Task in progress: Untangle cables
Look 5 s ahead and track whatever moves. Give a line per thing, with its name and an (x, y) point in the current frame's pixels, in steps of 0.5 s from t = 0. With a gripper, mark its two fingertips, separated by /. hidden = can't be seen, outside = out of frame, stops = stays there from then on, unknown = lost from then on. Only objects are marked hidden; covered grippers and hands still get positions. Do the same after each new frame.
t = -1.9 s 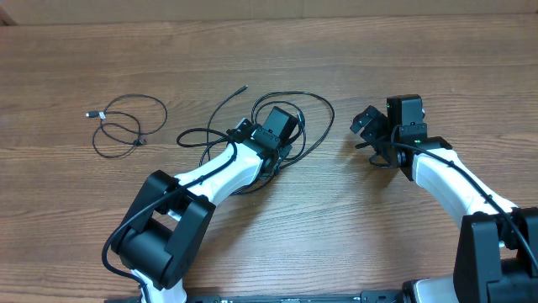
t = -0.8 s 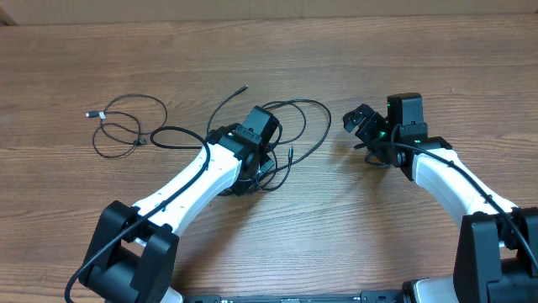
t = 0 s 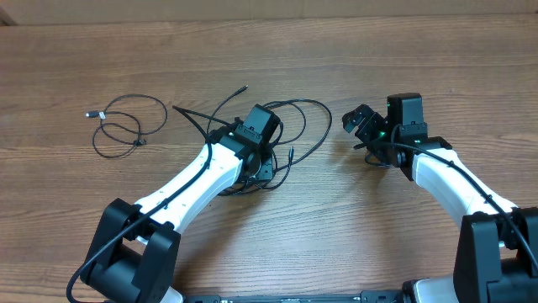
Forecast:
long black cable: (275, 148) (273, 147) (271, 147) (271, 147) (271, 148) (271, 149) (270, 150) (270, 151) (269, 155) (268, 94) (218, 58)
robot's left gripper: (247, 173)/(261, 172) (240, 177)/(259, 177) (248, 179)/(265, 180) (251, 179)/(268, 182) (249, 176)/(266, 179) (247, 181)/(258, 183) (244, 184)/(257, 187) (244, 184)/(256, 187) (250, 186)/(250, 186) (247, 117)/(248, 117) (191, 42)/(192, 42)

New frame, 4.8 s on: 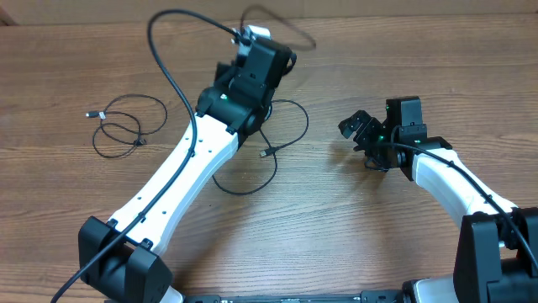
long black cable: (267, 51) (143, 69) (117, 90) (106, 111) (96, 132) (91, 135) stops
robot's left gripper: (233, 65)/(233, 65) (118, 60)/(118, 60) (61, 127)/(61, 127) (64, 133)/(80, 122) (104, 130)/(130, 110) (167, 145)/(197, 128) (207, 157)/(241, 148) (232, 162)/(266, 159) (266, 164)/(266, 164) (271, 158)/(279, 158) (266, 154)/(285, 154)

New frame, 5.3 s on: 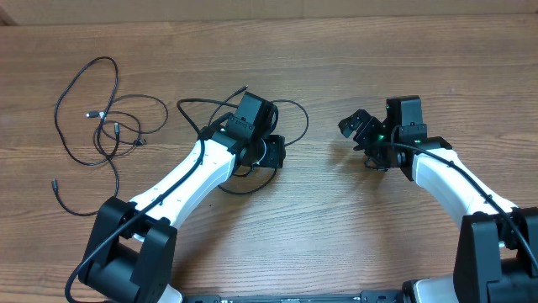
robot's left gripper: (266, 154)/(285, 154) (266, 154)/(285, 154) (266, 154)/(285, 154) (265, 154)/(284, 154) (264, 154)/(284, 155) (264, 161)/(285, 161) (252, 145)/(285, 144) (246, 142)/(280, 139) (245, 140)/(272, 138) (239, 139)/(274, 136) (252, 140)/(284, 141)

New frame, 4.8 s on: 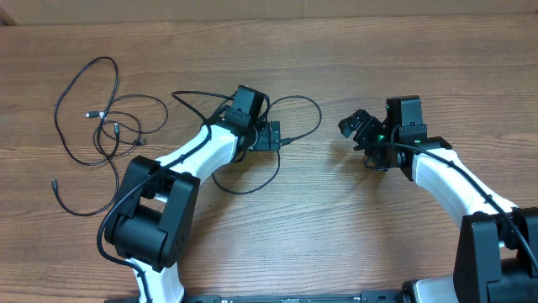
short black USB cable: (262, 137) (262, 137) (262, 137) (263, 137) (268, 136) (268, 136) (268, 136) (272, 144) stops
robot's left gripper: (241, 139)/(277, 138) (237, 151)/(271, 150) (200, 148)/(236, 141) (204, 146)/(239, 138) (222, 140)/(223, 140) (205, 140)/(240, 135) (225, 140)/(225, 140) (227, 147)/(232, 146) (217, 157)/(253, 152) (214, 172)/(250, 169) (215, 167)/(248, 162)

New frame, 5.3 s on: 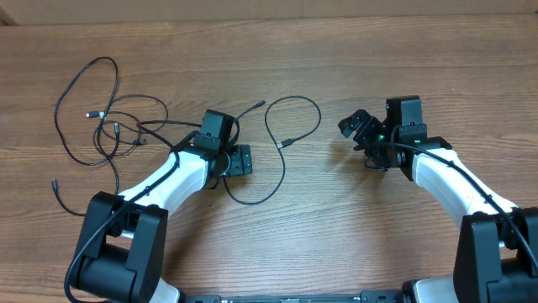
robot's left gripper: (215, 166)/(247, 162) (215, 166)/(247, 162) (214, 166)/(247, 162) (215, 166)/(247, 162) (215, 166)/(247, 162) (214, 166)/(247, 162) (210, 168)/(243, 164) (225, 166)/(226, 166) (222, 148)/(222, 148) (234, 121)/(246, 122) (274, 128)/(284, 130)

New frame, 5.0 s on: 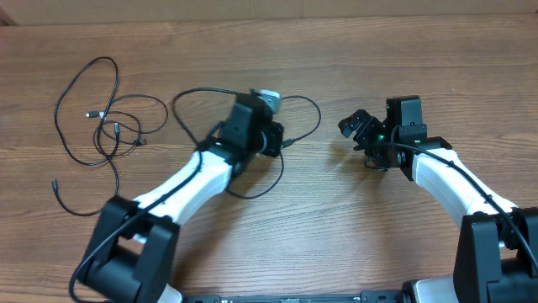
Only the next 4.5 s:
short black USB cable: (268, 141) (268, 141) (262, 140) (261, 141) (261, 142) (261, 142) (261, 142) (255, 145) (246, 150) (235, 160)
robot's left gripper: (274, 128)/(284, 130) (287, 133)/(303, 141) (293, 138)/(293, 138) (265, 137)/(265, 137) (236, 151)/(247, 154) (241, 126)/(254, 125) (271, 121)/(271, 121) (270, 131)/(271, 131) (233, 147)/(235, 147) (220, 175)/(220, 175)

